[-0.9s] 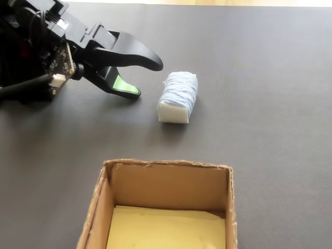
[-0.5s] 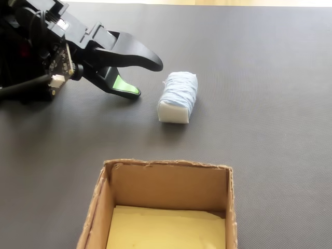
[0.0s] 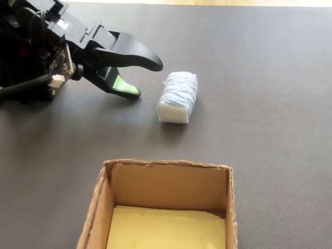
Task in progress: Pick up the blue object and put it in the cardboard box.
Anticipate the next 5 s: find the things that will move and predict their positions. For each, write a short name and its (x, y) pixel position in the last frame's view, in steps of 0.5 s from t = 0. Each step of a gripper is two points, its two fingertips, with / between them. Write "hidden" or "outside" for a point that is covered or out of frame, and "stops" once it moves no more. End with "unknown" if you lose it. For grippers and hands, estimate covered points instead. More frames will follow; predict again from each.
blue yarn-wrapped foam block: (178, 97) (178, 97) (178, 97) (177, 97) (174, 97) (170, 97) (172, 97) (173, 94) (159, 79) (159, 70) (157, 123)
black robot gripper: (139, 94)/(161, 67) (139, 94)/(161, 67) (152, 85)/(169, 52) (151, 90)/(174, 61) (151, 95)/(182, 75) (150, 101)/(190, 89) (155, 104)/(196, 96) (160, 101)/(195, 90) (148, 91)/(178, 72) (152, 83)/(176, 59) (154, 122)/(170, 100)

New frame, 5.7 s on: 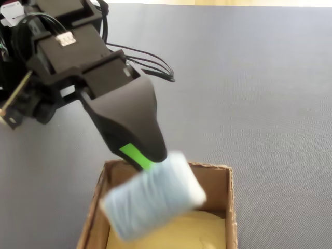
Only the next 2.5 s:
blue yarn-wrapped foam block: (153, 196) (168, 246) stops
black robot gripper: (157, 176)/(161, 158) (168, 150)/(176, 123) (190, 63)/(208, 25) (164, 68)/(184, 35) (143, 92)/(164, 65) (140, 95)/(161, 70)

